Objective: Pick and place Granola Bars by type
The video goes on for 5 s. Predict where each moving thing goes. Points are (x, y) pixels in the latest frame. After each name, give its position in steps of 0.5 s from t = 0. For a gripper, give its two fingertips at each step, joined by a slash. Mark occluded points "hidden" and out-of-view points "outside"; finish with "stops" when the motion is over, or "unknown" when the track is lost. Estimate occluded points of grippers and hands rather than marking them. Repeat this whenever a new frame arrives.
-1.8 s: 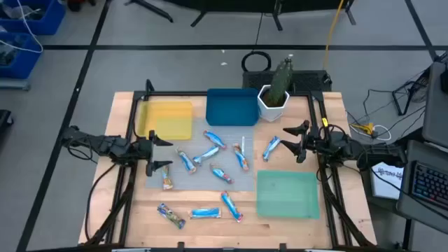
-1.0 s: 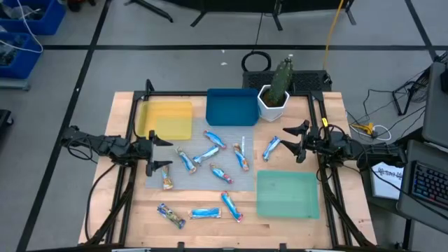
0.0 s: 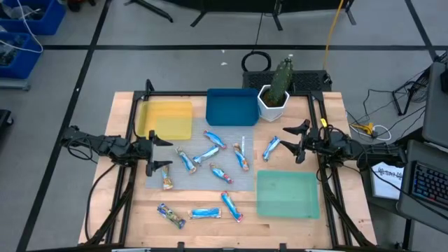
robot's right gripper: (281, 141)/(283, 129) (278, 139)/(280, 126) (266, 135)/(266, 119) (270, 130)/(266, 114) (278, 144)/(268, 131) (279, 152)/(268, 142) (275, 150)/(265, 140) (272, 151)/(265, 144) (271, 143)/(270, 142) (277, 143)/(277, 143) (283, 139)/(283, 139)

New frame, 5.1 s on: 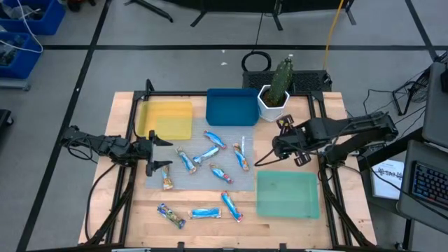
blue and white granola bar: hidden (282, 154) (295, 188) (298, 189) (301, 190) (303, 191) (303, 197) stops
robot's right gripper: (286, 139)/(286, 139) (284, 151)/(284, 151) (295, 185)/(295, 185) (308, 201)/(308, 201) (305, 188)/(305, 188) (305, 187)/(305, 187) (302, 199)/(302, 199) (306, 196)/(305, 195) (311, 196)/(303, 192) (313, 198)/(301, 192) (303, 207)/(292, 197)

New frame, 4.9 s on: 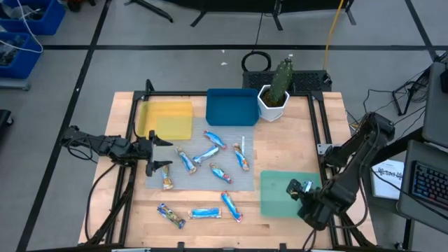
robot's left gripper: (173, 145)/(173, 162) (173, 145)/(173, 162) (173, 145)/(173, 162) (173, 145)/(173, 162) (173, 145)/(173, 162) (173, 145)/(173, 162) (174, 147)/(172, 164) (169, 132)/(170, 150) (175, 123)/(181, 142) (187, 131)/(195, 147) (196, 143)/(202, 158)
robot's right gripper: (304, 206)/(293, 197) (292, 204)/(286, 188) (243, 175)/(245, 160) (219, 142)/(222, 128) (215, 133)/(218, 118) (214, 136)/(217, 122) (214, 134)/(218, 119) stops

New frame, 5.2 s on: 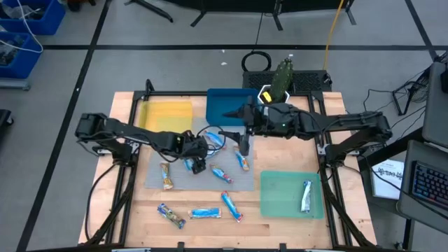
blue and white granola bar: (206, 155) (206, 155) (206, 155) (206, 155) (206, 155) (206, 154) (199, 147) (191, 132) (187, 117) (185, 106) (194, 110)
robot's left gripper: (199, 145)/(205, 160) (201, 150)/(206, 164) (200, 149)/(206, 163) (201, 152)/(205, 161) (202, 155)/(203, 157) (200, 156)/(200, 157) (194, 153)/(194, 154) (190, 137)/(190, 137) (187, 111)/(187, 111) (187, 108)/(187, 109) (208, 121)/(209, 121)

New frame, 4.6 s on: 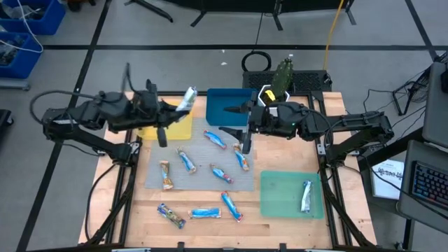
blue and white granola bar: (185, 104) (196, 111) (208, 117) (220, 124) (220, 125) (220, 125) (235, 125) (249, 125) (266, 128) (290, 142) (294, 160)
robot's left gripper: (190, 110)/(190, 111) (212, 122)/(212, 122) (221, 125)/(221, 126) (221, 126)/(221, 127) (221, 125)/(222, 128) (219, 120)/(222, 133) (214, 117)/(216, 140) (197, 101)/(202, 126) (195, 104)/(200, 128) (193, 102)/(200, 124) (192, 101)/(200, 121)
robot's right gripper: (220, 126)/(223, 109) (219, 125)/(223, 109) (220, 128)/(223, 111) (220, 126)/(222, 114) (221, 123)/(222, 117) (221, 122)/(221, 118) (223, 121)/(224, 118) (238, 118)/(238, 115) (268, 123)/(268, 121) (290, 141)/(289, 139) (295, 170)/(294, 169)

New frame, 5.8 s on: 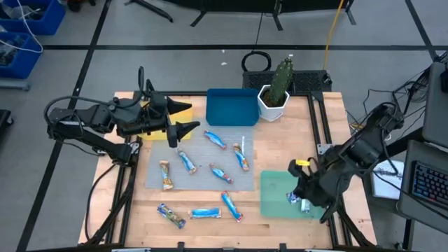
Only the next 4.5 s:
blue and white granola bar: (300, 190) (301, 195) (299, 196) (298, 198) (297, 199) stops
robot's left gripper: (192, 105)/(200, 122) (192, 99)/(200, 113) (192, 100)/(200, 113) (192, 100)/(200, 113) (192, 101)/(200, 114) (192, 101)/(200, 114) (192, 102)/(200, 116) (194, 105)/(200, 119) (197, 114)/(200, 133) (198, 124)/(196, 147)
robot's right gripper: (291, 200)/(291, 199) (297, 199)/(296, 198) (297, 195)/(297, 195) (297, 197)/(296, 197) (296, 196)/(296, 196) (297, 199)/(293, 198) (300, 201)/(294, 199) (296, 200)/(290, 197) (283, 194)/(279, 188) (261, 178)/(261, 169)

